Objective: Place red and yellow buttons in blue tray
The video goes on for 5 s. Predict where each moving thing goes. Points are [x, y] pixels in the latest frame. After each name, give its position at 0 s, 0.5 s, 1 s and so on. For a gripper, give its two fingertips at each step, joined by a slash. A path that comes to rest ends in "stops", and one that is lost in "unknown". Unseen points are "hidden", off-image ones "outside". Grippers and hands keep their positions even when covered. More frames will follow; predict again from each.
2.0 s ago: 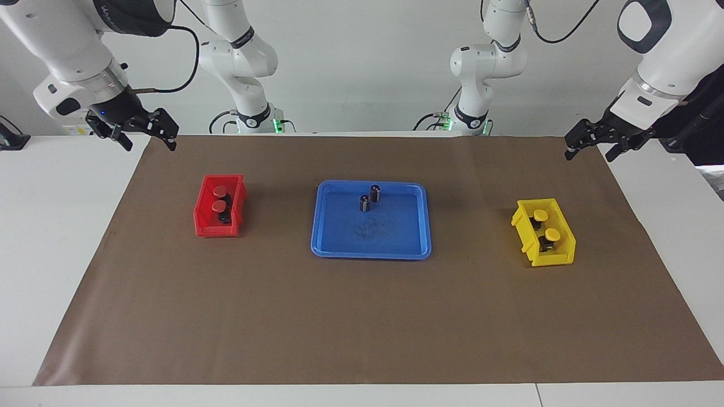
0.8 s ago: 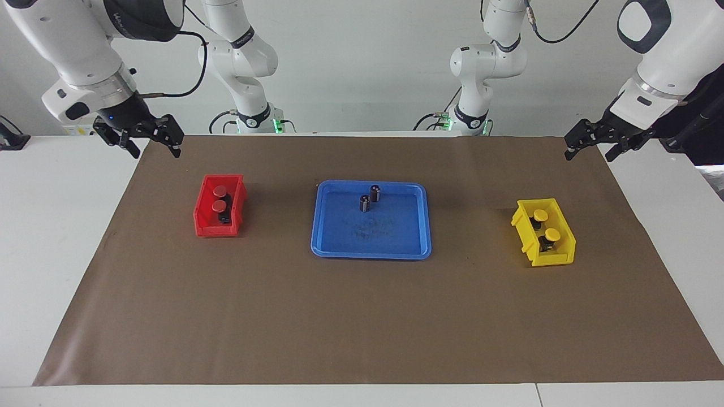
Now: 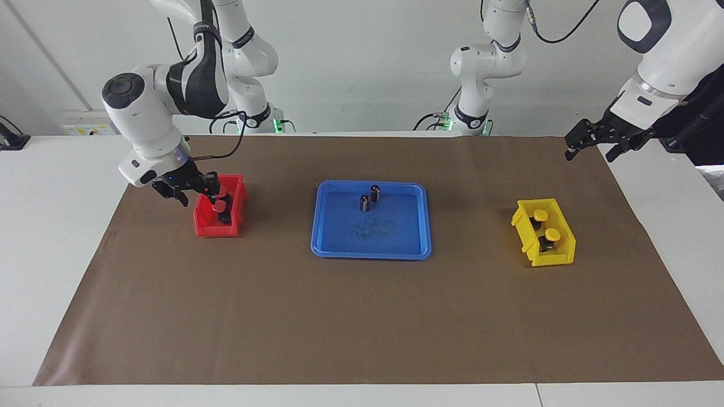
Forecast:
red push button: [222, 211] [222, 211] [222, 211] [222, 211] [221, 211] [218, 206] [217, 200] [276, 212] [335, 225] [360, 228] [359, 226]
robot's left gripper: [571, 157]/[609, 159] [573, 164]/[611, 164] [573, 163]/[610, 163] [573, 163]/[610, 163] [573, 163]/[610, 163] [573, 163]/[610, 163] [573, 163]/[611, 162] [578, 168]/[615, 167] [571, 194]/[603, 192] [562, 223]/[586, 221] [549, 238]/[573, 236]
robot's right gripper: [185, 203]/[211, 201] [199, 210]/[222, 209] [207, 213]/[228, 211] [207, 213]/[229, 211] [211, 212]/[228, 211] [207, 205]/[221, 203] [204, 198]/[220, 196] [309, 213]/[324, 212] [356, 232]/[371, 232] [352, 228]/[366, 229] [350, 226]/[367, 227]

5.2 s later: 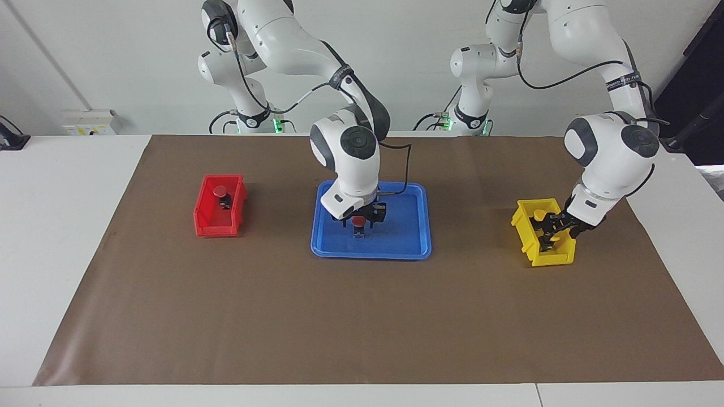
yellow push button: [549, 240] [549, 240] [553, 237] [552, 231] [502, 226] [403, 228] [390, 231] stops
robot's left gripper: [548, 239]/[572, 237] [544, 239]/[567, 237] [548, 239]/[561, 238] [576, 219]/[591, 217] [455, 228]/[469, 226] [396, 227]/[410, 225] [385, 231]/[398, 229] [382, 231]/[408, 227] [451, 214]/[484, 208] [558, 182]/[595, 182] [581, 188]/[617, 188]
robot's right gripper: [346, 225]/[370, 226] [260, 203]/[289, 203] [201, 185]/[227, 182] [206, 193]/[229, 190] [208, 197]/[230, 194] [209, 199]/[230, 196] [208, 198]/[228, 195] [209, 197]/[229, 194] [211, 197]/[228, 194] [209, 192]/[223, 190] [194, 188]/[211, 184]

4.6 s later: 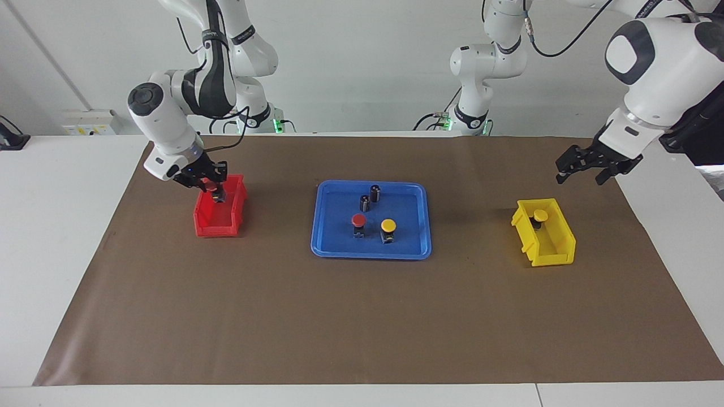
red push button: [215, 191] [239, 198] [298, 215] [335, 229] stops
yellow push button: [539, 219] [539, 219] [539, 219] [539, 219] [539, 219] [539, 219] [541, 219] [536, 214] [466, 221] [415, 231] [412, 234]
robot's left gripper: [568, 179]/[604, 180] [579, 192]/[615, 193] [550, 217]/[577, 217] [538, 218]/[559, 218] [532, 215]/[552, 215] [532, 216]/[551, 216] [536, 218]/[549, 218] [557, 201]/[572, 200] [438, 216]/[452, 214] [405, 232]/[418, 230] [407, 230]/[420, 228]
robot's right gripper: [206, 190]/[220, 188] [201, 191]/[217, 187] [305, 211]/[321, 210] [328, 231]/[343, 230] [329, 228]/[343, 227] [327, 225]/[341, 225] [319, 224]/[342, 224] [266, 208]/[301, 210] [164, 168]/[206, 171] [116, 154]/[156, 156] [122, 149]/[161, 150]

